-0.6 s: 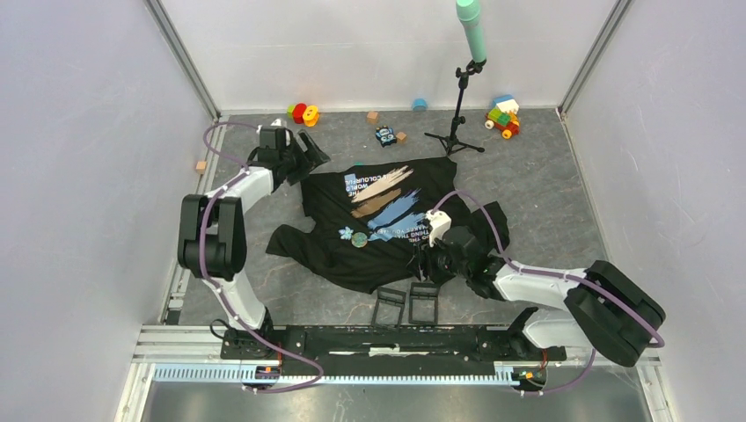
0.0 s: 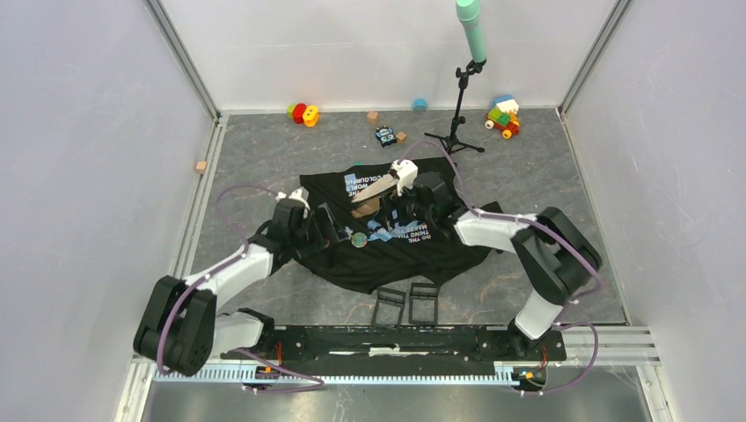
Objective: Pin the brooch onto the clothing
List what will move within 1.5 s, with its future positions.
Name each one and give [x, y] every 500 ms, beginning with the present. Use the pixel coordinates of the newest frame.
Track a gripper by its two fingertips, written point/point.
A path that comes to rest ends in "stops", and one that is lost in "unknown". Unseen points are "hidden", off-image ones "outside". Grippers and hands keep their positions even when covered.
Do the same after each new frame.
robot's left gripper: [322, 244]/[346, 233] [315, 261]/[338, 249] [310, 257]/[335, 246] [277, 180]/[304, 168]
robot's right gripper: [376, 217]/[394, 204] [370, 210]/[387, 200] [372, 206]/[393, 194] [451, 162]/[484, 156]

